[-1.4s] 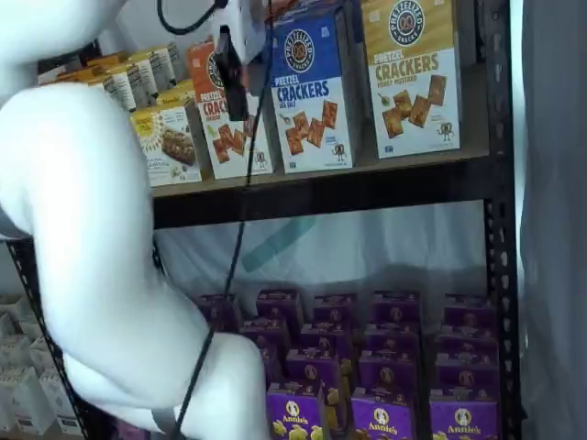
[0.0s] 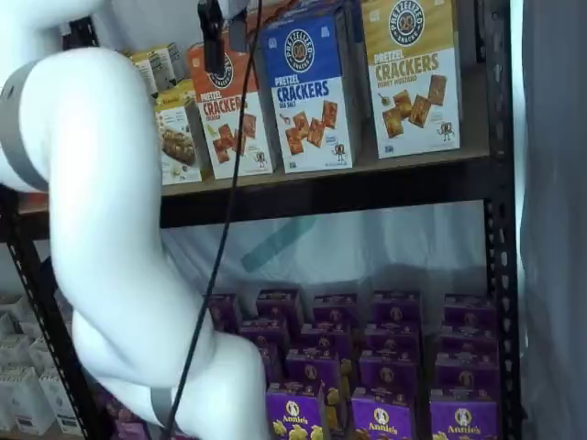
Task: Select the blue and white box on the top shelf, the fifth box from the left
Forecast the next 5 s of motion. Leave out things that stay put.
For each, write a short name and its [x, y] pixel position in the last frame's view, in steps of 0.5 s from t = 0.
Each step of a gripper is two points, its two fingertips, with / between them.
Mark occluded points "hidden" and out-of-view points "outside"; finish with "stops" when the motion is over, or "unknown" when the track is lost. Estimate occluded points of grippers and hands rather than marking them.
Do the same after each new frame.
black two-finger gripper: [216, 74]/[239, 51] [224, 65]/[243, 51] [233, 55]/[246, 50] [244, 48]/[252, 49] [262, 49]/[268, 51] [275, 53]/[280, 52] [281, 57]/[287, 53] [282, 59]/[288, 54] [282, 61]/[289, 55] [283, 64]/[289, 57] [283, 67]/[289, 60]

